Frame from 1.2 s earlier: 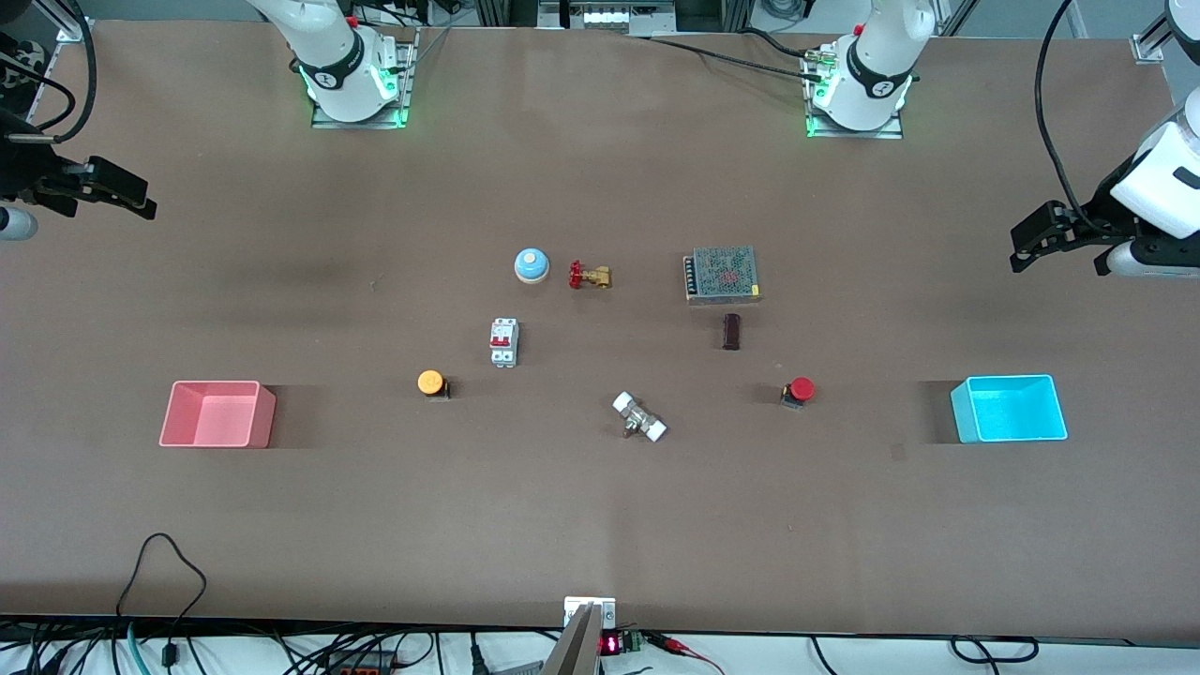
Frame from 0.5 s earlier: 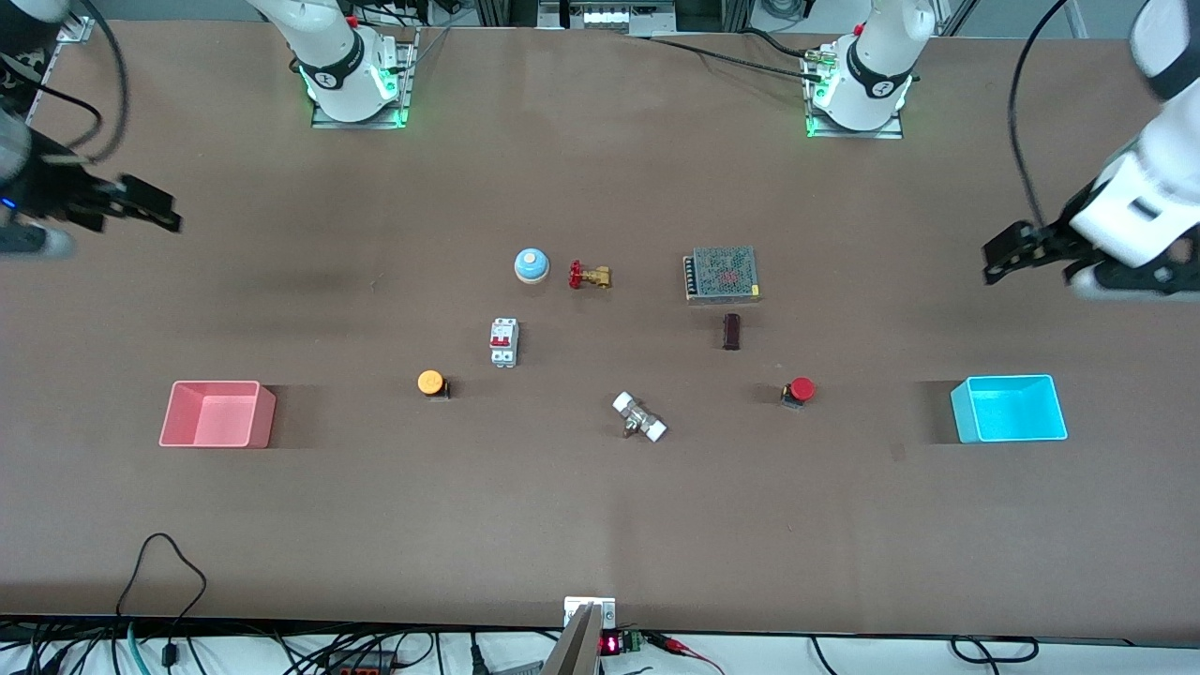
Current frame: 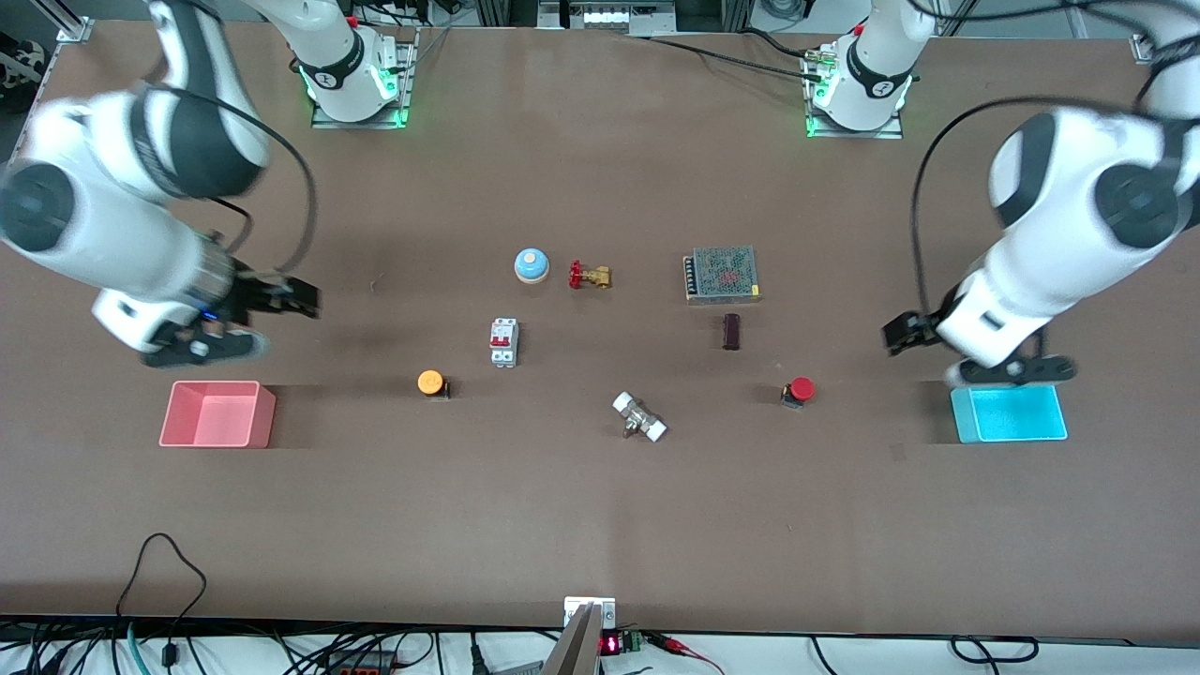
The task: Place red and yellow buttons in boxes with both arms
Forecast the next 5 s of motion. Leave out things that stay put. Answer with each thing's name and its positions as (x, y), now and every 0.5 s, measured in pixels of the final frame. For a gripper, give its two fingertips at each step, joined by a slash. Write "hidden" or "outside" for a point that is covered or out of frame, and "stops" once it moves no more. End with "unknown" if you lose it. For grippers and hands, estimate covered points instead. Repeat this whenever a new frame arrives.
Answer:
yellow push button: (433, 384) (433, 384) (433, 384) (433, 384) (433, 384) (433, 384) (424, 396) (323, 410) (218, 412) stops
red push button: (797, 392) (797, 392) (797, 392) (797, 392) (797, 392) (830, 406) (898, 417) (975, 412) (1023, 403) (1020, 401) (1009, 405)
robot's left gripper: (894, 348)/(958, 346) (820, 390)/(875, 383) (788, 393)/(839, 384) (775, 391)/(819, 383) (785, 392)/(809, 387) (805, 404)/(828, 399) (889, 418)/(913, 415) (967, 406)/(993, 407) (1022, 397)/(1048, 400) (1007, 398)/(1031, 400) (997, 400)/(1021, 402)
robot's right gripper: (247, 320)/(309, 312) (345, 360)/(402, 355) (385, 373)/(438, 368) (394, 384)/(445, 380) (397, 387)/(448, 384) (413, 385)/(451, 383) (418, 391)/(438, 390) (326, 413)/(347, 413) (193, 406)/(215, 406) (200, 404)/(222, 404) (204, 412)/(225, 412)

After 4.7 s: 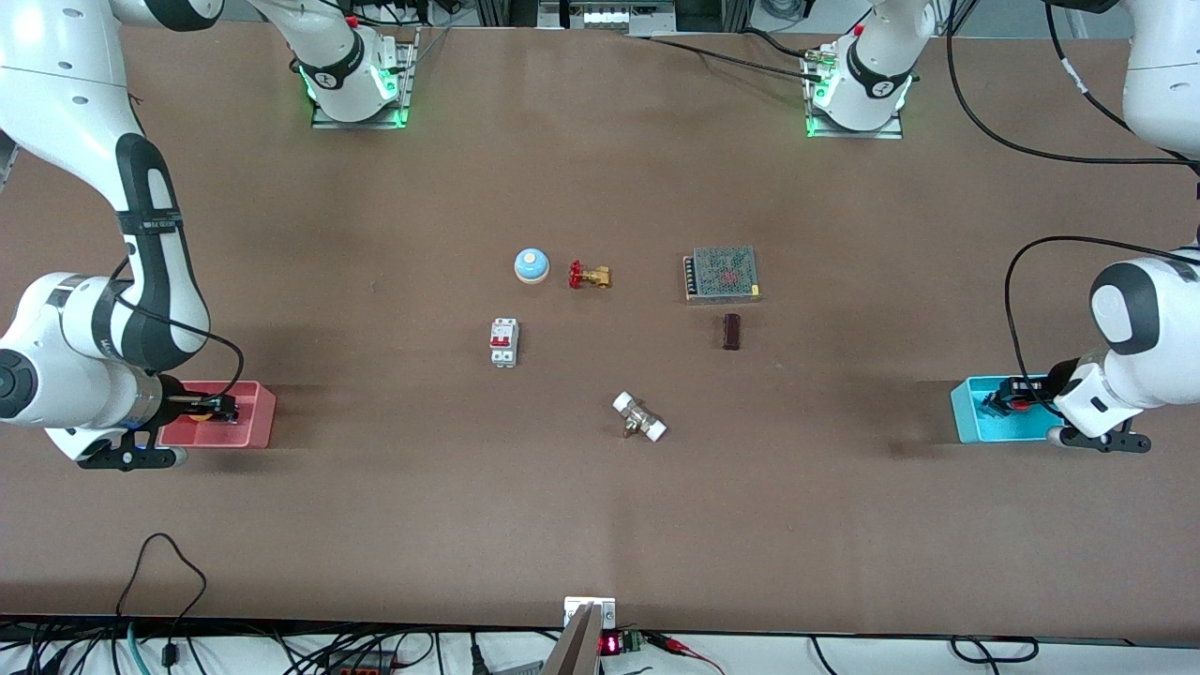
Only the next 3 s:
robot's left gripper: (1000, 399)/(1023, 401) (994, 401)/(1025, 404) (1002, 415)/(1053, 420) (968, 399)/(1025, 403) (971, 343)/(1033, 345) (1002, 289)/(1072, 295) (1018, 276)/(1088, 281)
robot's right gripper: (203, 407)/(224, 408) (204, 415)/(225, 415) (191, 415)/(227, 416) (164, 417)/(219, 419) (94, 364)/(162, 363) (66, 278)/(140, 276) (68, 252)/(141, 253)

